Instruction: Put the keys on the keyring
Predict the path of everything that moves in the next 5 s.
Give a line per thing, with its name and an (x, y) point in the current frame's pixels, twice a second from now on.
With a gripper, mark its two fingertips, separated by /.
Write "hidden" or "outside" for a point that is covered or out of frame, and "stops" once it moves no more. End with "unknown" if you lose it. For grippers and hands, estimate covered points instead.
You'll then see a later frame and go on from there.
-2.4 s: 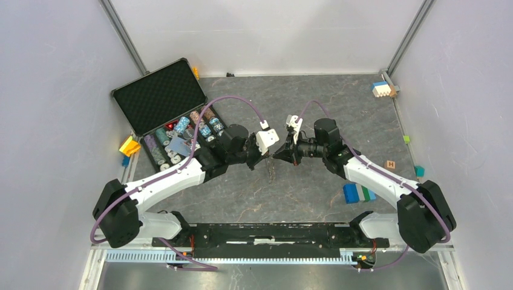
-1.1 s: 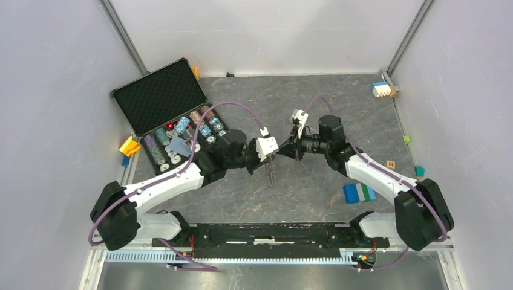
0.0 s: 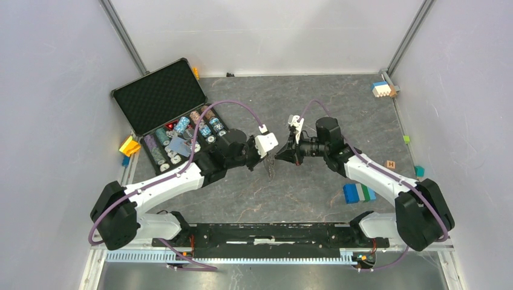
robot's left gripper: (269, 154)/(269, 154) (270, 154)/(270, 154) (271, 156)/(271, 156) (271, 156)/(271, 156) (271, 157)/(271, 157) (271, 159)/(271, 159) (271, 161)/(271, 161) (271, 164)/(271, 164) stops

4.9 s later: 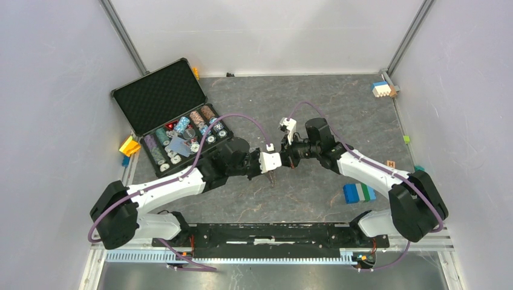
metal wire keyring: (272, 175) (276, 179) (278, 180) (274, 179) (268, 188) (267, 186) (265, 189) (263, 192) (265, 187) (266, 185) (269, 184)
small dark-headed key: (276, 164) (276, 163) (276, 161) (280, 161) (283, 160) (284, 165) (275, 183) stops
robot's left gripper: (272, 166)/(272, 166) (273, 171)/(273, 171) (277, 182)/(277, 182) (273, 177)/(273, 177) (271, 176)/(271, 176) (267, 180)/(267, 180) (266, 179)/(266, 179) (266, 181)/(266, 181) (268, 177)/(268, 177) (268, 177)/(268, 177) (271, 173)/(271, 173)
robot's right gripper: (273, 161)/(273, 161) (275, 164)/(275, 164) (274, 159)/(274, 159) (283, 155)/(283, 155) (289, 159)/(289, 159) (287, 158)/(287, 158) (279, 177)/(279, 177) (274, 179)/(274, 179) stops

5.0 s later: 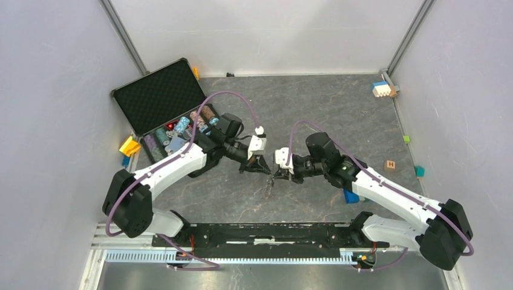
small dark-headed key: (273, 181) (274, 174) (277, 169) (277, 170) (275, 171) (274, 170) (274, 169) (274, 170) (273, 172) (273, 175) (274, 180)
robot's left gripper: (271, 173)/(271, 173) (272, 170)/(272, 170) (272, 169)/(272, 169) (273, 165)/(273, 165) (271, 163)/(271, 163) (272, 163)/(272, 163) (272, 164)/(272, 164) (273, 165)/(273, 165) (273, 167)/(273, 167) (274, 172)/(274, 172) (274, 177)/(274, 177)
robot's right gripper: (273, 176)/(273, 176) (275, 169)/(275, 169) (277, 164)/(277, 164) (279, 166)/(279, 166) (276, 167)/(276, 167) (275, 165)/(275, 165) (275, 164)/(275, 164) (275, 164)/(275, 164) (275, 165)/(275, 165) (275, 168)/(275, 168) (275, 174)/(275, 174)

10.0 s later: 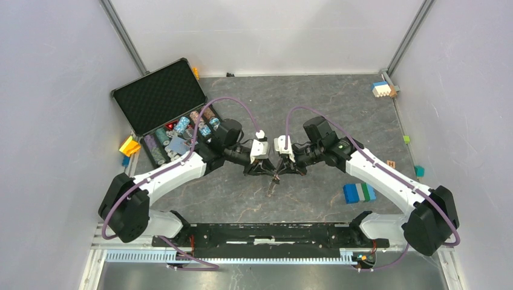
robot's left gripper: (275, 170)/(275, 174) (276, 170)/(275, 172) (275, 172)/(275, 172) (275, 171)/(275, 172) (275, 172)/(275, 172) (275, 173)/(275, 173) (274, 173)/(274, 173) (273, 165)/(273, 165) (274, 163)/(274, 163) stops

